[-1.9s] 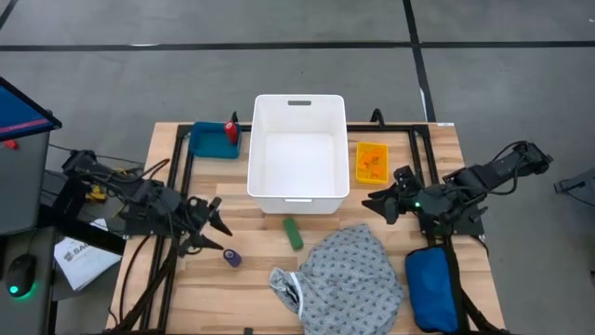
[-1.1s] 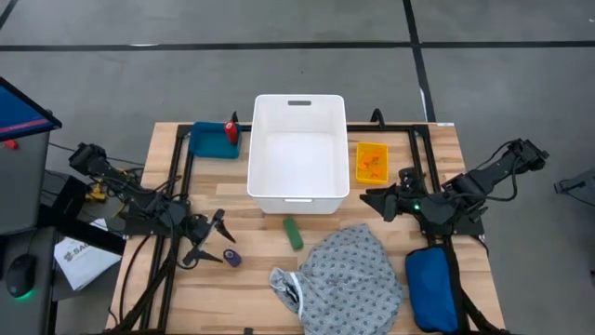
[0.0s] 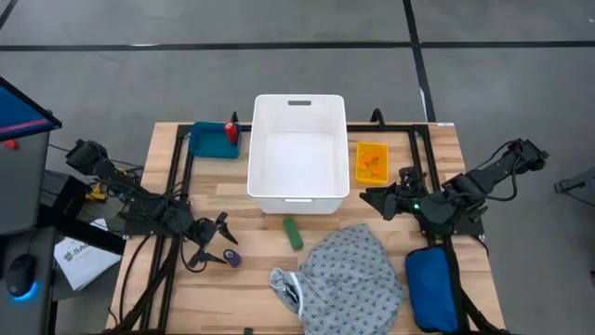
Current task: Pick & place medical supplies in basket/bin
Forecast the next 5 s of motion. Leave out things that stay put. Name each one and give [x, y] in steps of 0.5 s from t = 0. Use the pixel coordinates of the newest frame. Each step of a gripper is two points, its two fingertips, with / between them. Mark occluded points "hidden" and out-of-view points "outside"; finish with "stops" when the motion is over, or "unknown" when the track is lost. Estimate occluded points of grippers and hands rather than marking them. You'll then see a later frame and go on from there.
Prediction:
purple thread spool: [232, 258] [234, 256] [238, 251] [242, 247] [244, 220] [228, 138] [216, 112] hidden hidden hidden hidden
robot's left gripper: [237, 246]/[226, 264] [235, 250]/[227, 263] [236, 250]/[230, 260] [239, 246]/[234, 256] [243, 218]/[241, 230] [220, 131]/[229, 138] [207, 96]/[217, 97] [201, 106]/[209, 106] [200, 114]/[208, 113] [206, 119]/[214, 117] [206, 122]/[213, 120]

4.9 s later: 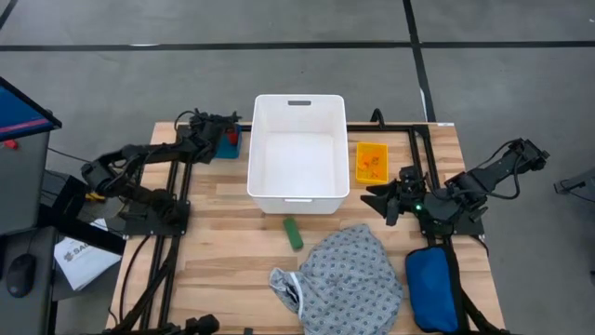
robot's left gripper: [205, 122]/[212, 120] [208, 122]/[216, 120] [212, 123]/[219, 122] [214, 123]/[222, 122] [215, 122]/[225, 121] [214, 119]/[224, 118] [216, 108]/[226, 107] [231, 128]/[235, 132] [230, 219]/[225, 221] [214, 289]/[212, 293] [243, 312]/[243, 321]
robot's right gripper: [361, 197]/[366, 189] [361, 197]/[366, 189] [361, 197]/[366, 189] [361, 197]/[367, 189] [361, 197]/[367, 189] [361, 197]/[367, 189] [361, 197]/[367, 189] [361, 197]/[367, 188] [362, 199]/[367, 190] [362, 201]/[367, 192] [364, 209]/[368, 199]

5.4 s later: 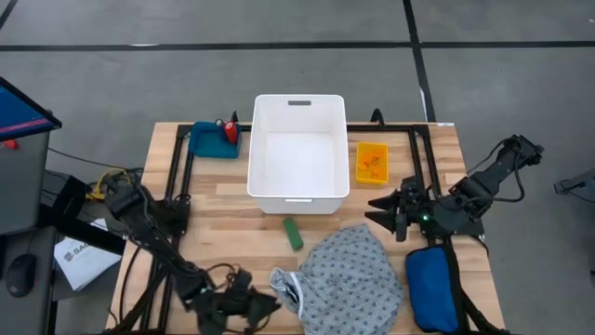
green thread spool: [293, 234] [293, 234] [291, 234] [292, 234] [292, 234] [293, 234] [293, 234] [293, 237] [285, 243] [249, 230] [223, 198]
robot's left gripper: [278, 299]/[282, 305] [290, 248]/[298, 251] [288, 242]/[300, 243] [284, 242]/[295, 239] [284, 233]/[295, 229] [282, 228]/[291, 225] [282, 229]/[291, 227] [284, 230]/[288, 229] [285, 240]/[288, 240] [242, 226]/[244, 227] [219, 194]/[221, 194]
robot's right gripper: [365, 214]/[368, 204] [369, 223]/[370, 211] [375, 219]/[374, 206] [376, 220]/[374, 206] [379, 224]/[377, 210] [381, 227]/[378, 213] [382, 227]/[378, 213] [382, 227]/[378, 213] [380, 225]/[377, 211] [373, 223]/[372, 211] [374, 210]/[374, 198]

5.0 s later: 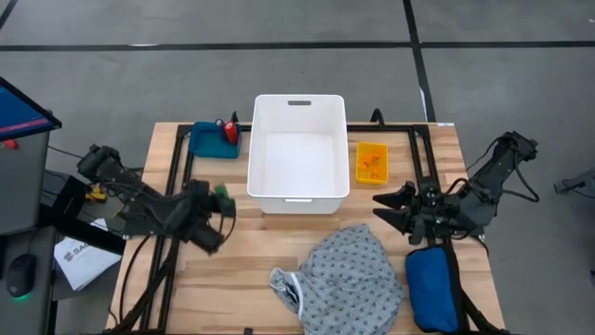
green thread spool: [223, 198] [200, 152] [204, 117] [198, 106] [193, 119] [195, 124] [197, 128] [200, 132] [205, 134] [208, 135] [212, 136]
robot's left gripper: [219, 194]/[221, 194] [194, 150]/[196, 150] [198, 116]/[199, 115] [193, 104]/[196, 104] [190, 118]/[192, 118] [191, 125]/[194, 124] [196, 128]/[198, 127] [200, 132]/[202, 131] [205, 133]/[207, 133] [209, 135]/[211, 135] [212, 135]/[217, 135]
robot's right gripper: [374, 210]/[374, 198] [374, 210]/[373, 197] [374, 210]/[373, 197] [374, 209]/[374, 197] [373, 205]/[374, 194] [371, 198]/[373, 188] stops

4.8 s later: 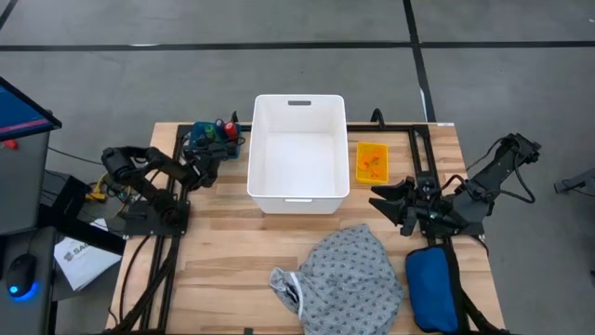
robot's left gripper: [210, 135]/[213, 135] [211, 136]/[220, 135] [208, 136]/[218, 136] [205, 130]/[216, 129] [223, 149]/[219, 158] [187, 174]/[174, 188] [220, 245]/[205, 252] [216, 296]/[208, 307] [247, 276]/[242, 289] [281, 277]/[277, 293] [295, 271]/[294, 284]
robot's right gripper: [370, 200]/[372, 189] [370, 202]/[371, 191] [370, 202]/[371, 191] [371, 201]/[372, 189] [373, 201]/[373, 188] [377, 223]/[375, 209] [369, 278]/[368, 268] [380, 302]/[383, 296] [368, 292]/[372, 286] [371, 299]/[371, 290] [379, 308]/[376, 296]

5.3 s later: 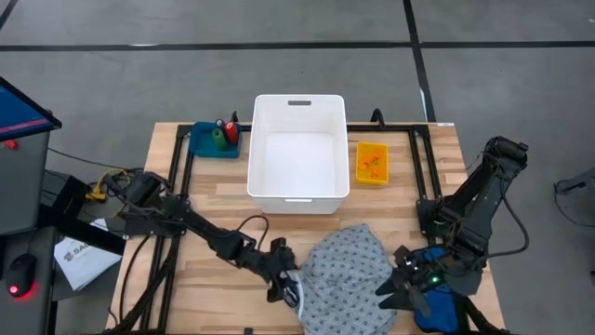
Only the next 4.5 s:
grey patterned hospital gown: [343, 282] [343, 282] [319, 279] [295, 276] [291, 273] [298, 268] [294, 264] [290, 265] [286, 268] [297, 274]
robot's left gripper: [298, 270]/[298, 283] [297, 274]/[297, 282] [301, 293]/[301, 293] [264, 238]/[264, 238] [307, 234]/[307, 235] [297, 203]/[297, 203] [295, 194]/[295, 194] [278, 194]/[278, 194] [254, 205]/[254, 205] [216, 235]/[216, 235]
robot's right gripper: [380, 307]/[377, 296] [380, 307]/[377, 295] [379, 305]/[375, 293] [379, 304]/[371, 289] [379, 312]/[368, 292] [350, 317]/[344, 294] [326, 300]/[324, 281] [321, 295]/[320, 285] [338, 297]/[338, 297] [366, 276]/[366, 276]

